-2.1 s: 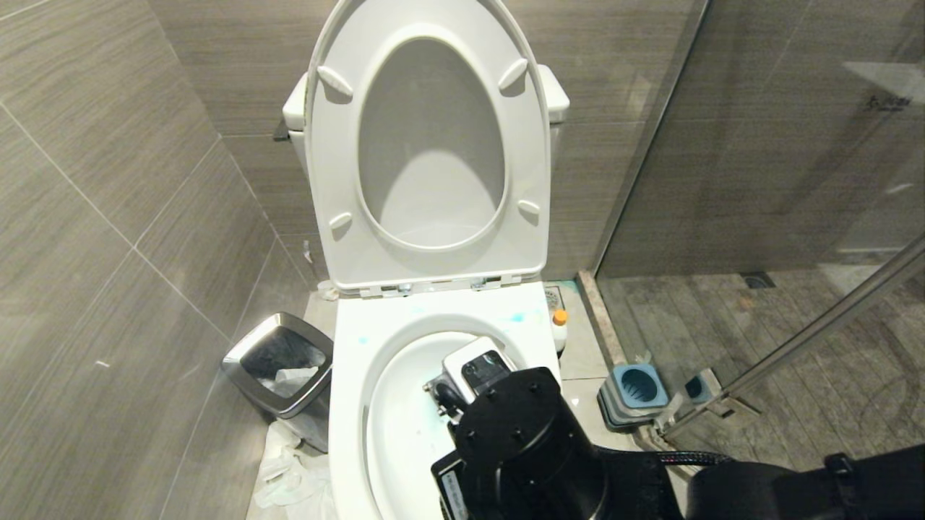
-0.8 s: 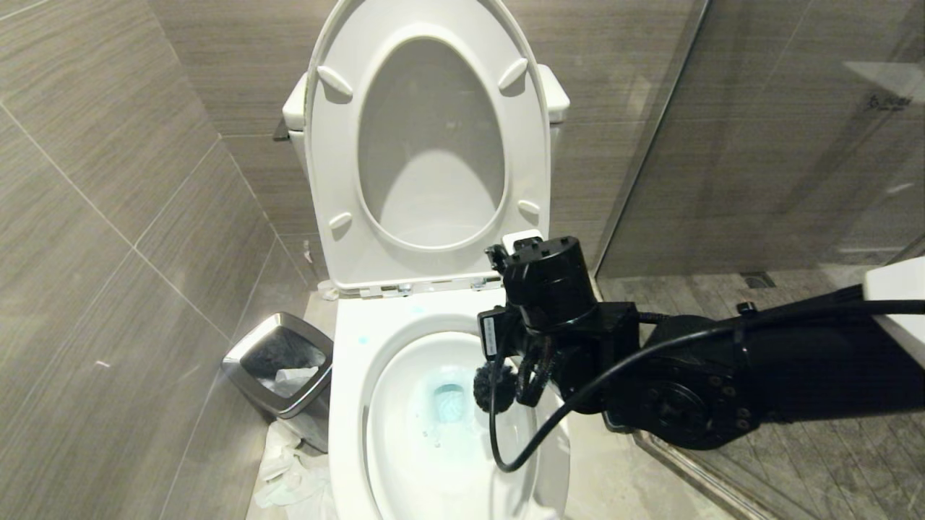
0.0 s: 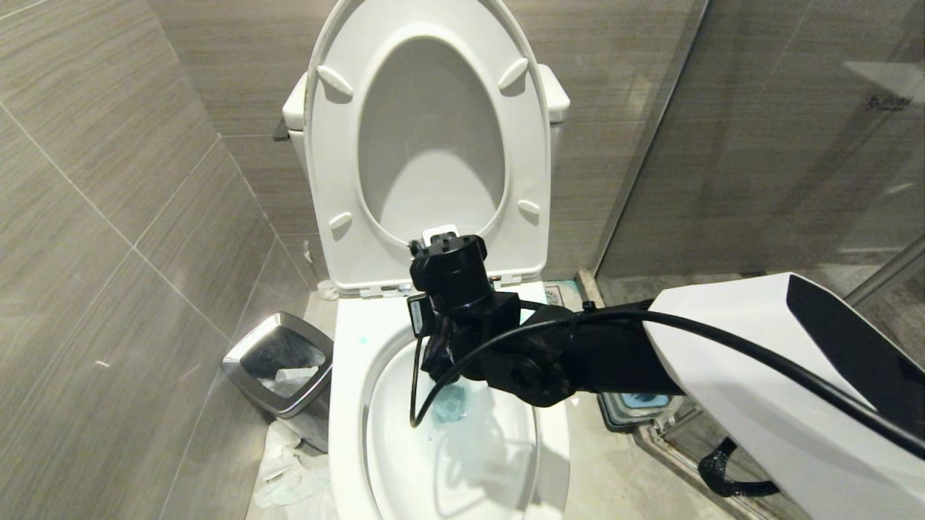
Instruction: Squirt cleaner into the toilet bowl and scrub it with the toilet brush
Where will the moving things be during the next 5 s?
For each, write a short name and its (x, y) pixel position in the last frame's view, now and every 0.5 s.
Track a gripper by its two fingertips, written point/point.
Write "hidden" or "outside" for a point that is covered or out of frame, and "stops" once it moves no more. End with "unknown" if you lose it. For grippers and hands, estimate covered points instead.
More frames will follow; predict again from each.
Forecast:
toilet brush with blue handle: (438, 332) (391, 380) (400, 440) (468, 449) (520, 374) (482, 332) (426, 351) (386, 423) (423, 468) (498, 427) (493, 376)
robot's right gripper: (438, 288)/(448, 286) (384, 326)/(395, 323) (388, 391)/(400, 386) (469, 407)/(481, 401) (520, 332)/(532, 329) (478, 285)/(490, 283) (422, 291)/(433, 288) (379, 353)/(390, 348) (417, 416)/(429, 409) (491, 375)/(504, 370) (501, 323)/(513, 320)

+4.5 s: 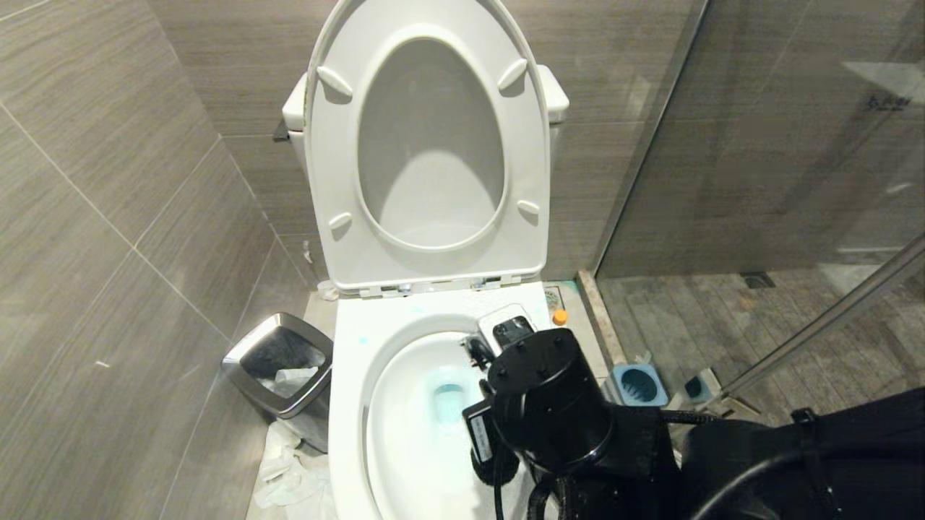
toilet brush with blue handle: (499, 430) (493, 379) (491, 329) (511, 281) (592, 225) (654, 233) (696, 264) (683, 292) (670, 321) (661, 338) (655, 349)
robot's right gripper: (488, 379)/(500, 374) (502, 327)/(515, 323) (484, 287)/(497, 285) (504, 243)/(519, 240) (590, 170)/(605, 168) (686, 174)/(701, 173) (710, 220)/(722, 220) (686, 258)/(697, 258) (676, 288)/(686, 288) (671, 300)/(680, 300) (661, 311)/(670, 311)

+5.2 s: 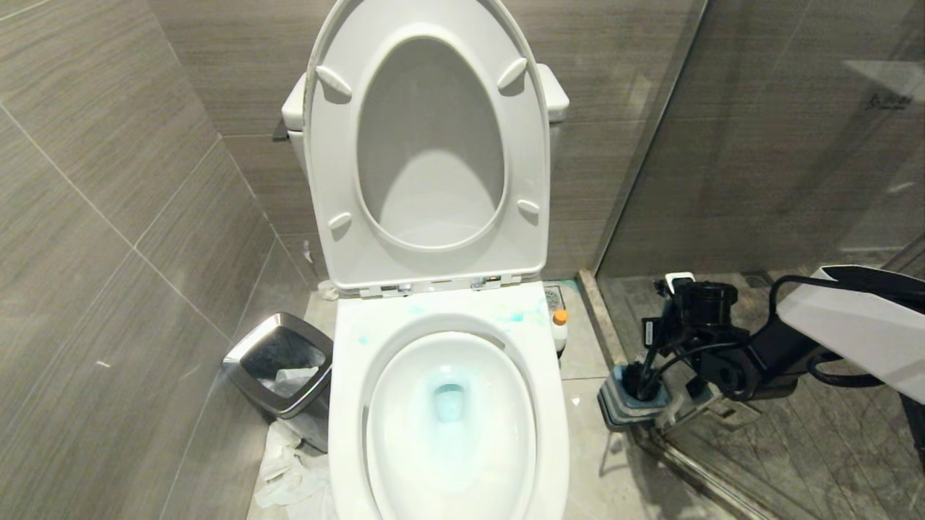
robot's right gripper: (660, 319)/(669, 319) (660, 324)/(674, 323) (658, 338)/(699, 334) (691, 353)/(754, 345) (727, 331)/(807, 313) (803, 354)/(862, 340) (871, 339)/(873, 339) outside outside outside outside

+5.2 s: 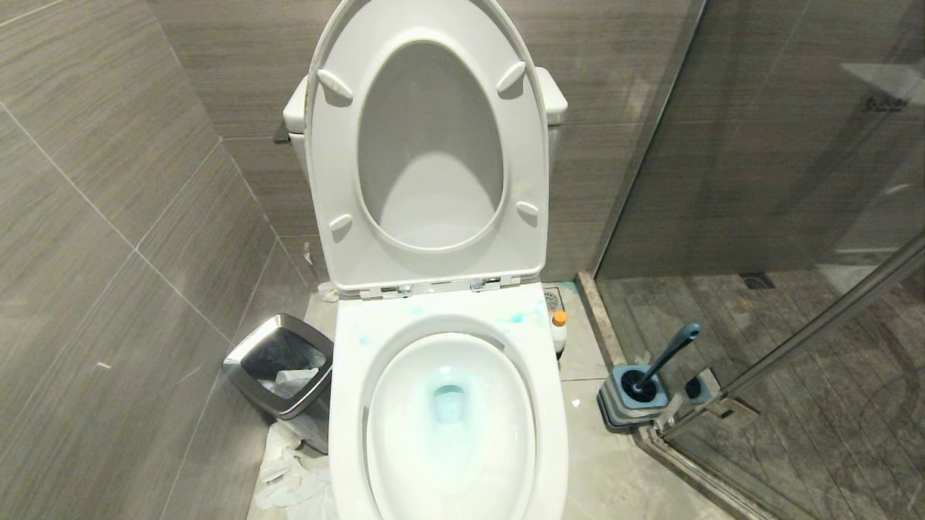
chrome flush lever: (280, 133) (280, 133) (280, 133) (280, 133) (280, 133) (280, 133) (280, 133) (280, 135) (283, 142) (289, 150) hidden
robot's left gripper: outside outside outside outside outside (225, 81)/(226, 81) (261, 112)/(263, 112) (270, 126)/(271, 126) (282, 142)/(283, 142) (301, 155)/(303, 155) (308, 166)/(309, 166)

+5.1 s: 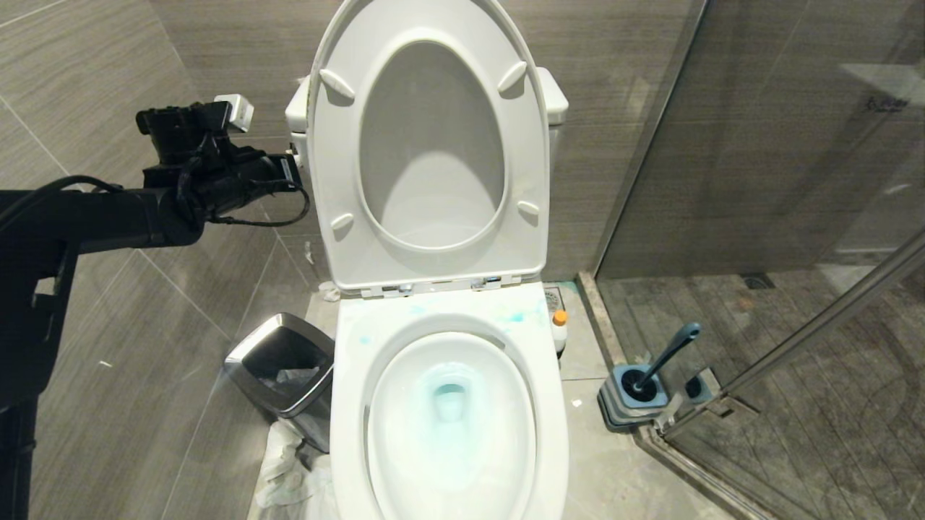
robot's left gripper: (308, 167)/(310, 167) (306, 166)/(307, 166) (290, 148)/(291, 148) (239, 84)/(240, 84) (196, 19)/(198, 19) (184, 56)/(185, 55) (176, 88)/(177, 86) (208, 86)/(209, 85) (225, 54)/(225, 53) (239, 44)/(240, 43) (273, 48)/(274, 48)

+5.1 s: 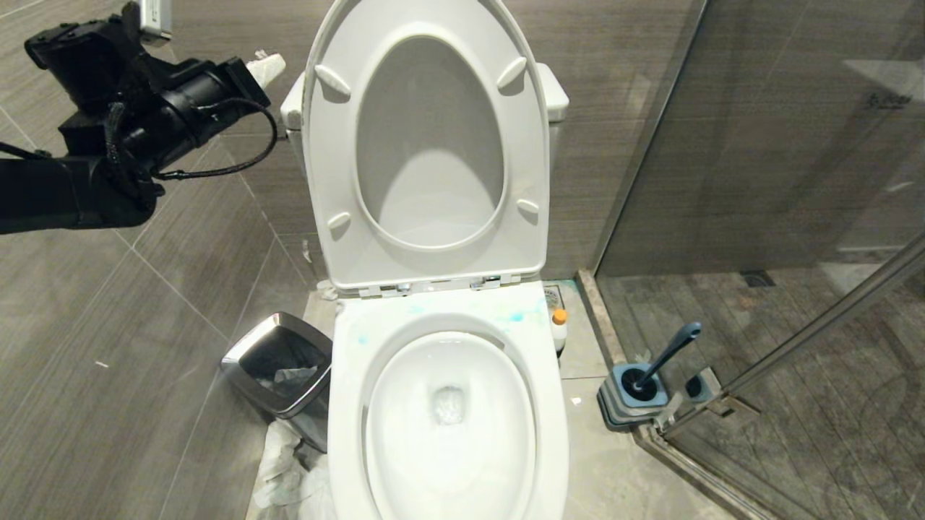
toilet brush with blue handle: (662, 364) (662, 364) (662, 364) (662, 364) (662, 364) (662, 364) (662, 364) (661, 365) (658, 371) (651, 380) (650, 381)
chrome flush lever: (280, 133) (280, 133) hidden hidden (280, 133) (280, 133) (280, 133) (281, 135) (289, 147) (302, 164) (303, 166)
white toilet seat: (429, 139) (429, 139) (429, 139) (428, 142) (429, 168) (434, 242) (440, 327) (441, 349) (443, 360) (446, 366) (447, 373)
white toilet lid: (429, 134) (429, 134) (429, 135) (428, 138) (428, 159) (433, 226) (439, 298) (439, 299) (440, 308) (443, 315) (444, 321)
robot's left gripper: (281, 60)/(282, 59) (301, 87)/(302, 87) (316, 100)/(317, 100) (323, 128)/(324, 127) (306, 175)/(307, 174) (297, 242)/(298, 241) (281, 268)/(282, 267) (259, 242)/(260, 241) (257, 246)/(258, 245) (260, 259)/(262, 258) (313, 266)/(314, 266)

